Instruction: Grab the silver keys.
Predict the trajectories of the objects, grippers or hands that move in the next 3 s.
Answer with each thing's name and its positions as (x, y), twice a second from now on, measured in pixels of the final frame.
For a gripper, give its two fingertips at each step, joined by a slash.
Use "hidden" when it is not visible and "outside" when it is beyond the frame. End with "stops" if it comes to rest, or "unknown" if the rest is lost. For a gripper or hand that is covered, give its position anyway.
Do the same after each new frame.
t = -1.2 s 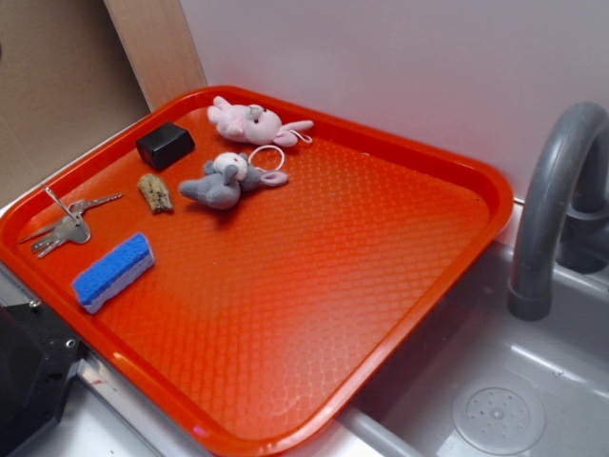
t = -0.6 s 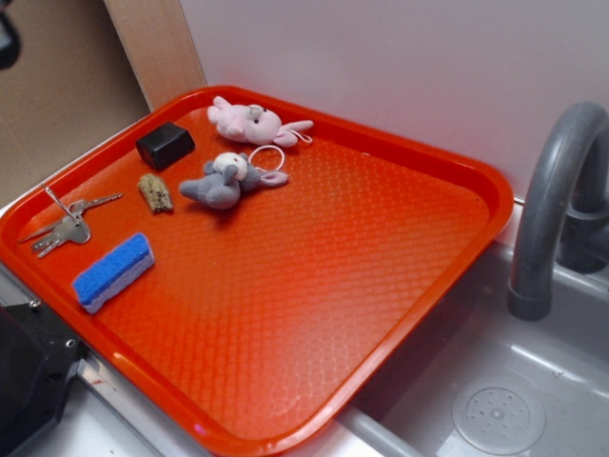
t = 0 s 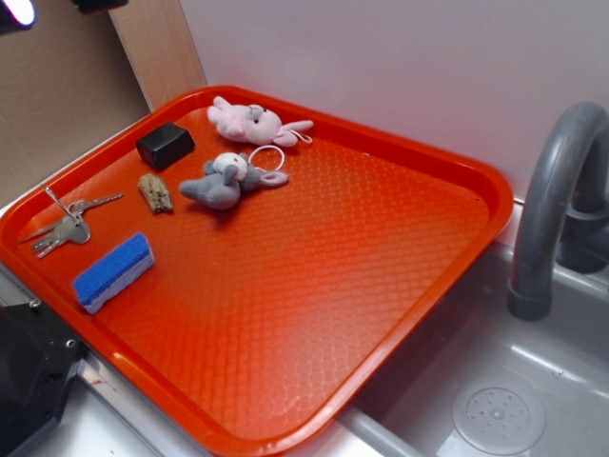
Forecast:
silver keys: (69, 225) (69, 225) (69, 225) (68, 225) (67, 228) (87, 210) (135, 160)
small brown wood piece: (155, 193) (155, 193) (155, 193) (155, 193) (155, 193) (160, 191) (167, 189)
robot's right gripper: (24, 26)/(98, 9) (23, 86)/(95, 74) (30, 158)/(97, 155) (18, 206)/(85, 207) (53, 217)/(93, 218) (68, 210)/(85, 213) (115, 108)/(130, 114)

